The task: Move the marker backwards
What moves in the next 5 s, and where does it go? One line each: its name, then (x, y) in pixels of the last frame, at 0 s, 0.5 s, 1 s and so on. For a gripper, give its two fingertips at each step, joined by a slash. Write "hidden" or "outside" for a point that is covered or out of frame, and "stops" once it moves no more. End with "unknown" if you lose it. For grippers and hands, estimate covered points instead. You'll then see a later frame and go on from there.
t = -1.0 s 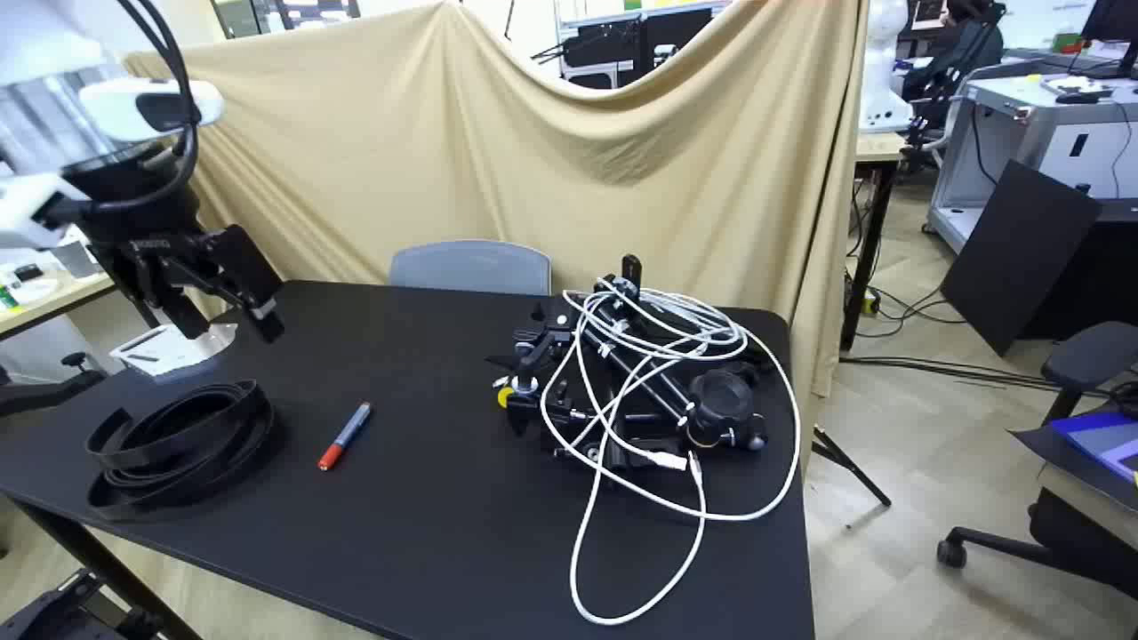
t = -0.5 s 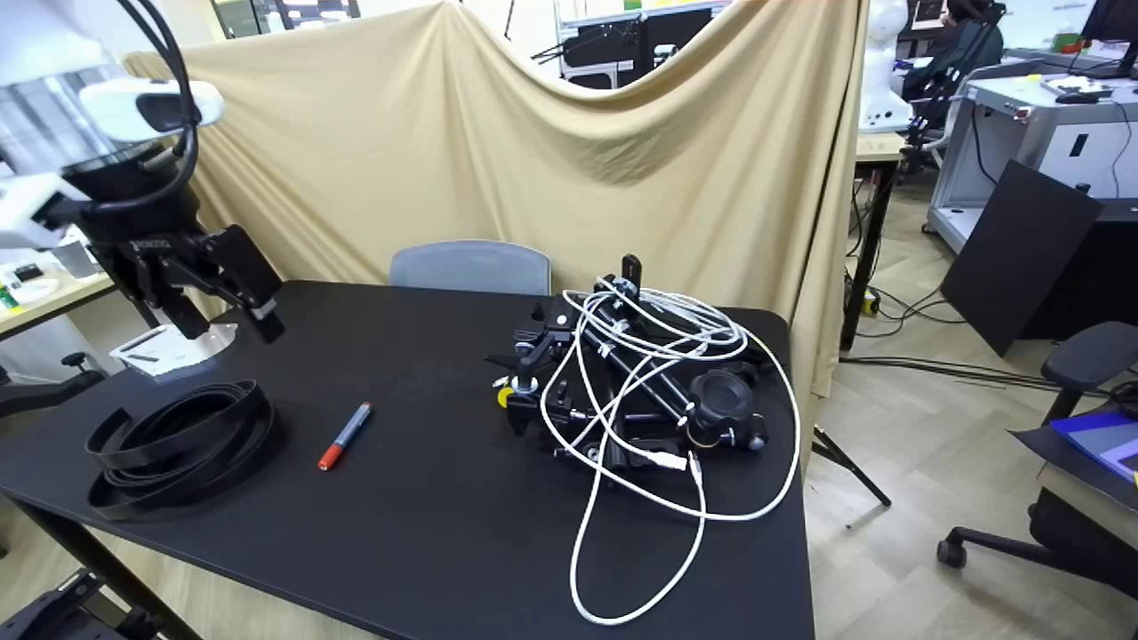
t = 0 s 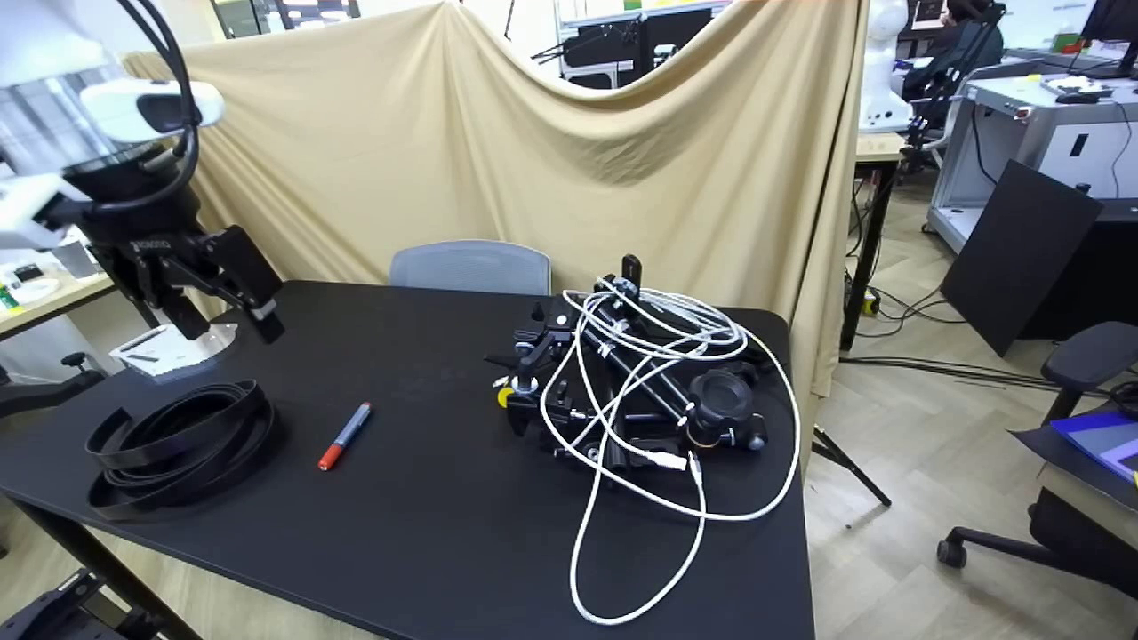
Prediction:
grey marker with red cap: (345, 436) (345, 436) (345, 436) (345, 436) (345, 436) (345, 436) (345, 436) (345, 436) (343, 435) (347, 421) (358, 395)
gripper: (274, 335)/(204, 332) (283, 349)/(215, 351) (277, 375)/(214, 379) (304, 406)/(246, 409) (326, 411)/(271, 414) (333, 416)/(278, 421) (354, 429)/(300, 436) (351, 444)/(306, 443) (349, 440)/(331, 437) (355, 431)/(344, 430) (367, 399)/(356, 398)

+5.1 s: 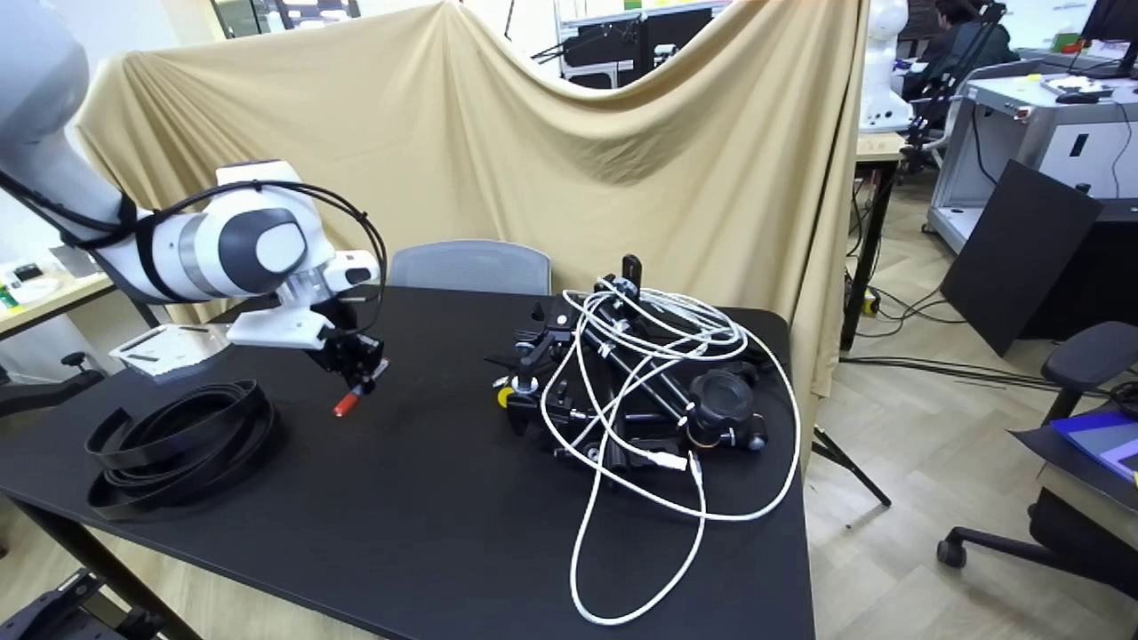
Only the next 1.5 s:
grey marker with red cap: (361, 388) (386, 376) (405, 378) (414, 380)
gripper: (370, 389)/(360, 388) (393, 378)/(383, 377) (414, 380)/(405, 379) (424, 377)/(402, 376)

